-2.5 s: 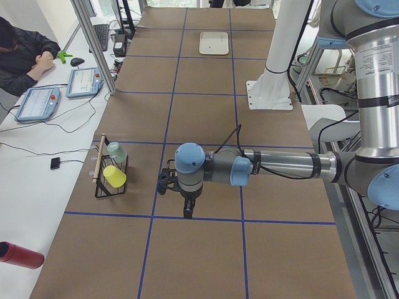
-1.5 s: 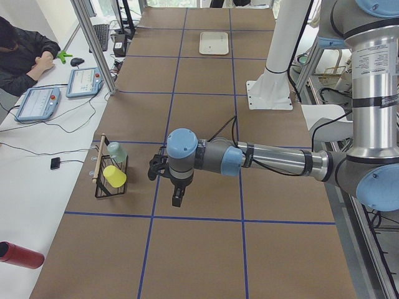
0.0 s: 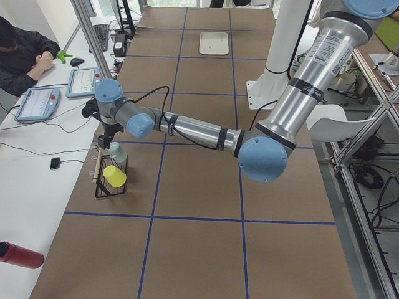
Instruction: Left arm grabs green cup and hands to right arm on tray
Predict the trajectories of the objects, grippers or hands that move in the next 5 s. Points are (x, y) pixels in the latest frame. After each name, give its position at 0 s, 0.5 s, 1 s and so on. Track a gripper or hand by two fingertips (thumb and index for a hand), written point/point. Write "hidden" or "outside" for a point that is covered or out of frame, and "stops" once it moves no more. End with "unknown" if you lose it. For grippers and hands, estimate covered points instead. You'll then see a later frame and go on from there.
robot's left gripper: (108, 147)/(121, 132) (108, 146)/(120, 132) (108, 152)/(119, 139) (109, 153)/(120, 141) (112, 154)/(123, 141) (112, 154)/(123, 142) (112, 155)/(122, 143) stops

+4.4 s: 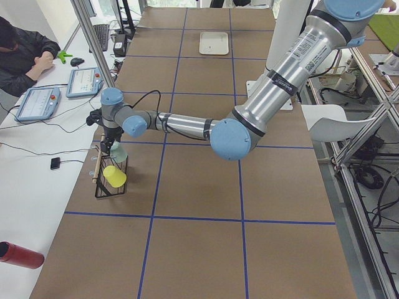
pale green cup: (117, 152) (117, 152) (117, 152) (116, 149) (115, 145) (114, 142) hidden hidden hidden hidden hidden
robot's left gripper: (108, 153)/(118, 142) (109, 154)/(119, 143) (110, 154)/(119, 144) (110, 153)/(118, 145) (106, 149)/(114, 140) (107, 143)/(114, 133) (104, 138)/(111, 127) (108, 129)/(115, 118) (118, 114)/(122, 102) (135, 89)/(136, 77) (159, 66)/(158, 53)
robot's right gripper: (196, 4)/outside (196, 4)/outside (196, 4)/outside (196, 4)/outside (196, 4)/outside (196, 4)/outside (196, 4)/outside (195, 3)/outside (190, 1)/outside (186, 0)/(187, 1) outside

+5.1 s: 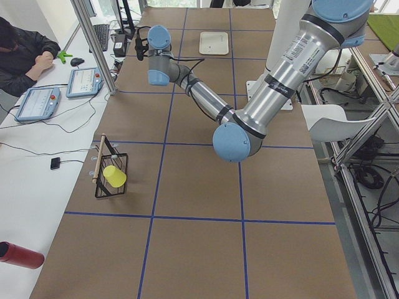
robot's left gripper: (162, 63)/(161, 51) (184, 47)/(181, 34) (195, 36)/(192, 23) (202, 27)/(198, 14) (204, 23)/(200, 10) (204, 24)/(199, 11) (205, 23)/(200, 10) (208, 22)/(204, 9) stops
robot's right gripper: outside outside outside/(181, 5) outside/(189, 7) outside/(200, 13) outside/(204, 13) outside/(205, 14) outside/(204, 14) outside/(204, 13) (205, 1)/(205, 11) (206, 1)/(205, 11)

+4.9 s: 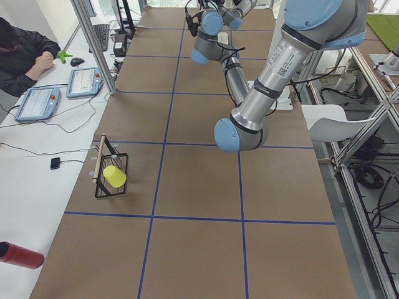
robot's left gripper: (209, 20)/(205, 7) (209, 20)/(205, 7) (208, 21)/(204, 8) (208, 22)/(204, 9) (207, 23)/(203, 10) (207, 23)/(203, 10) (207, 25)/(203, 6) (205, 28)/(202, 8) (202, 37)/(200, 18) (190, 52)/(190, 33) (179, 79)/(183, 63)
robot's right gripper: (206, 1)/(205, 11) (205, 2)/(205, 12) (204, 3)/(204, 13) (204, 3)/(204, 13) (204, 4)/(204, 13) (204, 6)/(204, 12) (204, 9)/(204, 10) (202, 10)/(202, 10) (189, 10)/(189, 11) (181, 12)/(181, 13) (178, 16)/(178, 16)

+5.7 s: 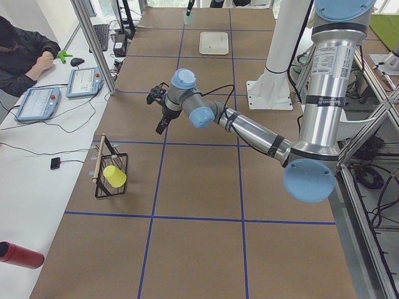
pale green cup: (188, 18) (192, 19) (196, 19) (200, 21) (205, 29) (210, 35) (213, 35) (213, 38) stops
robot's left gripper: (159, 134)/(169, 121) (156, 168)/(169, 155) (170, 193)/(180, 174) (183, 215)/(188, 193) stops
robot's right gripper: (187, 18)/(187, 18) (191, 23)/(191, 22) (195, 22)/(195, 21) (198, 22)/(198, 22) (203, 30)/(203, 30) (207, 39)/(208, 39) (210, 39)/(210, 38) (211, 42)/(211, 42) (210, 44)/(211, 42) (207, 40)/(209, 34) (204, 31)/(205, 24)

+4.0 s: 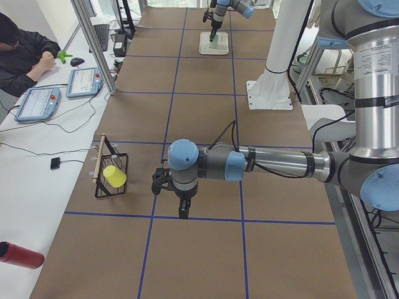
human hand on the left: (50, 57)/(56, 62) (49, 56)/(54, 61) (48, 55)/(53, 60) (45, 57)/(51, 62) (41, 62)/(46, 66) (36, 66)/(42, 71) stops
robot's left gripper: (185, 215)/(189, 193) (185, 215)/(189, 193) (185, 214)/(189, 192) (182, 217)/(187, 195) (182, 220)/(187, 198) (182, 220)/(187, 198) (182, 220)/(187, 197) (187, 220)/(191, 198) (191, 223)/(194, 200) stops
robot's right gripper: (210, 44)/(211, 42) (208, 40)/(209, 35) (204, 32)/(205, 25) (203, 19)/(202, 13) (208, 5)/outside (210, 2)/outside (209, 3)/outside (208, 7)/(208, 1) (208, 9)/(207, 4) stops

